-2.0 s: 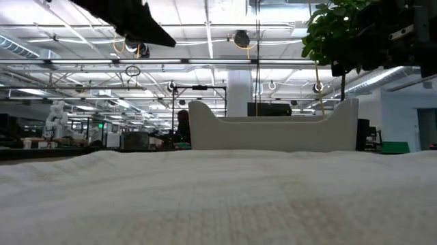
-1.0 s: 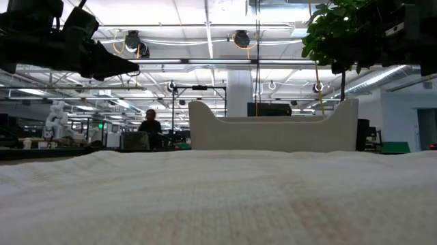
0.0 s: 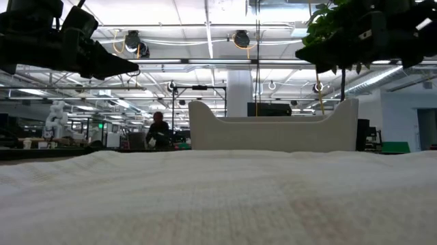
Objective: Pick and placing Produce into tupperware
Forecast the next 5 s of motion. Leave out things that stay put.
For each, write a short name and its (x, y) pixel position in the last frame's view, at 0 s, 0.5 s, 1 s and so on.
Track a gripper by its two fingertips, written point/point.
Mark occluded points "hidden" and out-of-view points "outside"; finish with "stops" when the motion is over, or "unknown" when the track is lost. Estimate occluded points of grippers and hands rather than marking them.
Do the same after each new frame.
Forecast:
robot's left gripper: (139, 67)/(139, 67) (139, 67)/(139, 67) (139, 67)/(139, 67) (139, 71)/(139, 71) (139, 72)/(138, 72) (138, 75)/(138, 75) (137, 78)/(137, 78) stops
robot's right gripper: (297, 62)/(297, 62) (263, 61)/(263, 61) (253, 74)/(253, 74) (251, 104)/(251, 104) (244, 119)/(244, 119) (256, 134)/(256, 134) (267, 138)/(262, 138) (277, 145)/(266, 144) (278, 152)/(268, 149) (282, 165)/(271, 161) (283, 170)/(274, 166)

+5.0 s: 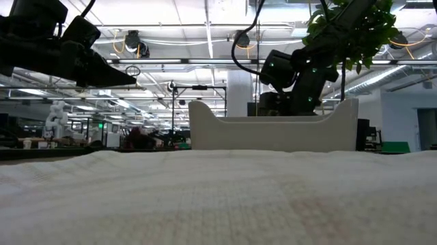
yellow banana bunch: hidden hidden hidden hidden hidden (243, 76) (259, 51) (275, 42) (282, 44) (286, 45) (287, 41)
robot's left gripper: (137, 81)/(137, 80) (137, 81)/(137, 81) (137, 81)/(137, 80) (137, 81)/(137, 80) (137, 78)/(137, 78) (138, 78)/(137, 78) (137, 78)/(137, 78) (138, 76)/(138, 76) (138, 77)/(137, 76) (138, 77)/(138, 77) (139, 70)/(139, 70)
robot's right gripper: (283, 170)/(274, 166) (280, 169)/(275, 167) (273, 159)/(269, 157) (267, 140)/(263, 138) (249, 117)/(245, 116) (252, 90)/(248, 90) (274, 67)/(268, 69) (291, 57)/(283, 60) (300, 59)/(291, 62) (305, 61)/(296, 65) (306, 55)/(296, 58)

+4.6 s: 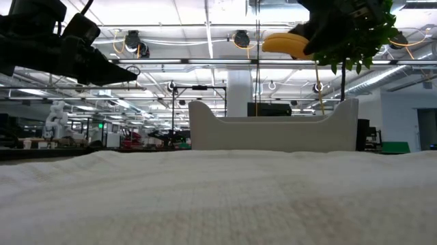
yellow banana bunch: (287, 45) (287, 39) (287, 39) (276, 43) (257, 68) (258, 70) (264, 75) (265, 76) (274, 83) (259, 73) (259, 80)
robot's left gripper: (138, 77)/(137, 77) (139, 67)/(139, 67) (140, 59)/(140, 58) stops
robot's right gripper: (306, 60)/(296, 63) (306, 55)/(296, 58) (306, 55)/(296, 58) (289, 56)/(280, 59) (275, 89)/(265, 90) (279, 91)/(266, 91) (289, 94)/(275, 95) (287, 94)/(272, 96) (301, 105)/(284, 107) (282, 95)/(268, 97) (283, 101)/(270, 102)

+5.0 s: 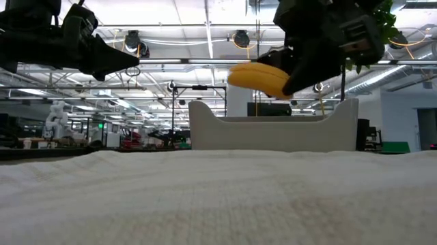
yellow banana bunch: (259, 80) (266, 101) (269, 109) (270, 110) (270, 112) (271, 112) hidden hidden hidden hidden hidden
robot's right gripper: (283, 101)/(270, 102) (294, 109)/(279, 110) (297, 133)/(281, 132) (296, 139)/(279, 134) (298, 140)/(281, 136) (298, 140)/(281, 136) (301, 142)/(281, 138) (297, 143)/(276, 137) (289, 139)/(288, 138) (272, 90)/(271, 90) (268, 41)/(268, 41)

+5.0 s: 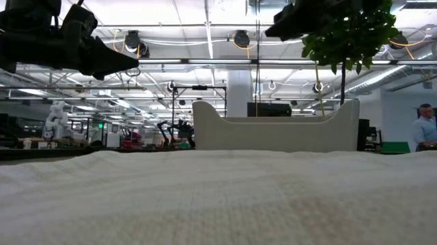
robot's left gripper: (139, 63)/(139, 62) (133, 55)/(133, 54) (111, 48)/(112, 47) (106, 49)/(106, 48) (106, 49)/(106, 49) (106, 49)/(106, 49) (106, 48)/(106, 47) (107, 37)/(106, 36) (110, 15)/(108, 13) outside outside
robot's right gripper: (268, 41)/(268, 41) (292, 23)/(292, 23) (311, 19)/(311, 19) (314, 27)/(314, 27) (320, 41)/(320, 41) stops

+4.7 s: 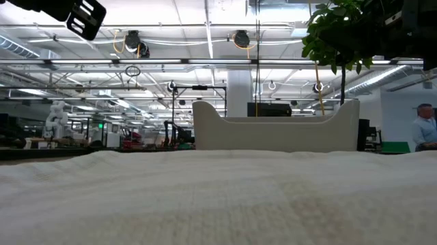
robot's left gripper: outside outside outside outside outside outside outside outside outside outside (8, 15)/outside
robot's right gripper: (321, 42)/(321, 42) (321, 43)/(321, 43) (321, 43)/(321, 43) (321, 55)/(321, 55) stops

